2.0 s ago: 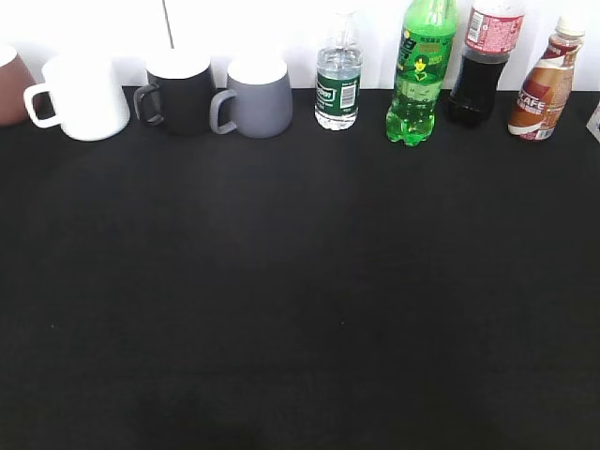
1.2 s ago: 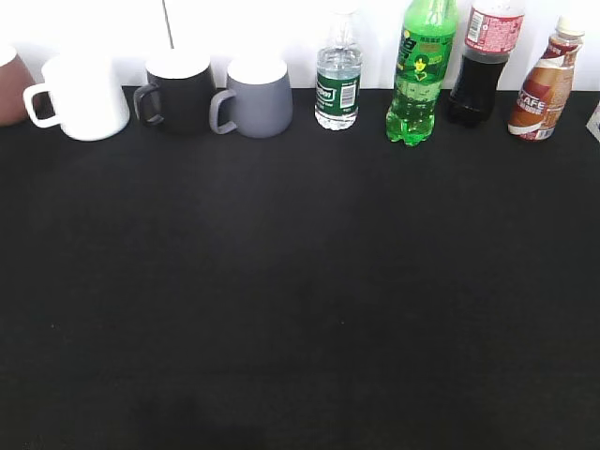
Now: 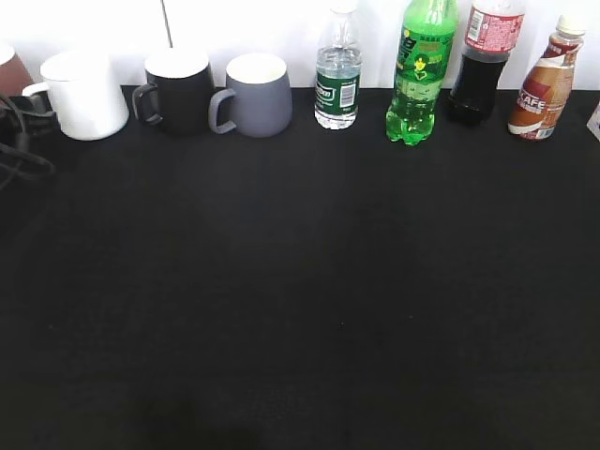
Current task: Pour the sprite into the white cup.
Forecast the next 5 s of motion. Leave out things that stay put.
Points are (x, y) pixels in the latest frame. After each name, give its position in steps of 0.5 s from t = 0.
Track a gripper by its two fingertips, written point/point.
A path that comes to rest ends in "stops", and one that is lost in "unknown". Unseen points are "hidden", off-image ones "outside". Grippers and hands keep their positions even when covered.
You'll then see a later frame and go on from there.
white mug: (82, 95) (81, 95) (90, 91) (73, 61) (87, 84) (87, 84) (87, 84) (87, 84) (87, 84) (110, 103) (185, 150)
green sprite bottle: (422, 65) (422, 65) (422, 65) (422, 65) (422, 65) (422, 65) (422, 65) (423, 65) (434, 54) (455, 34) (381, 57)
robot's left gripper: outside/(34, 106) (22, 102)/(47, 99) (48, 87)/(53, 87) outside (26, 44)/(31, 45) (26, 44)/(31, 45) (25, 44)/(30, 44) (25, 44)/(30, 44) (25, 44)/(30, 44) (54, 59)/(59, 60) (164, 123)/(169, 125)
robot's right gripper: outside outside outside outside outside (508, 105)/(554, 101) (399, 81)/(454, 82) (385, 89)/(434, 91) (398, 82)/(427, 83) (425, 33)/(463, 30) (368, 89)/(395, 53)

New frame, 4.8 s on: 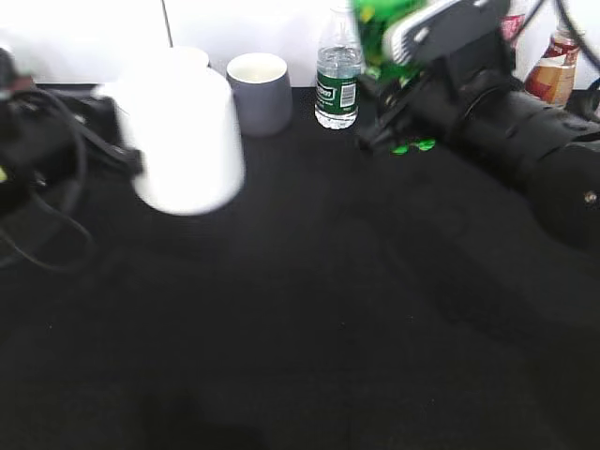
white mug: (177, 137) (193, 164) (206, 188) (210, 200) (209, 202) (209, 203) (209, 202) (189, 182) (115, 118) (60, 96) (85, 95)
green sprite bottle: (398, 49) (361, 67) (332, 83) (330, 87) (331, 85) (331, 82) (332, 73) (366, 46) (468, 33) (481, 42) (476, 51)
robot's left gripper: (132, 99)/(136, 100) (166, 125)/(170, 127) (171, 137)/(175, 140) (177, 146)/(180, 149) (177, 148)/(180, 151) (177, 148)/(180, 151) (177, 149)/(181, 151) (168, 140)/(173, 142) (59, 91)/(64, 92) (6, 79)/(10, 78) (46, 86)/(51, 85)
robot's right gripper: (365, 80)/(401, 59) (373, 82)/(390, 39) (388, 78)/(395, 34) (390, 70)/(394, 27) (391, 67)/(394, 24) (391, 64)/(395, 20) (392, 62)/(395, 19) (379, 59)/(408, 22) (439, 43)/(479, 37) (446, 60)/(485, 57) (446, 62)/(484, 60)

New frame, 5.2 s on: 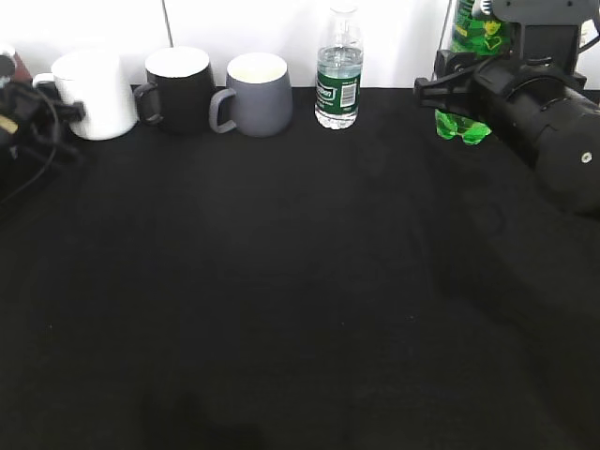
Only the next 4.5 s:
green sprite bottle: (476, 51) (467, 47) (433, 52) (423, 60) (419, 63) stops
robot's left gripper: (35, 90)/(59, 88) outside outside outside outside/(2, 90) outside outside stops
robot's right gripper: (446, 61)/(484, 60) (430, 52)/(466, 52) (398, 73)/(427, 72) (391, 71)/(437, 72) (406, 88)/(456, 86) (577, 167)/outside outside stops

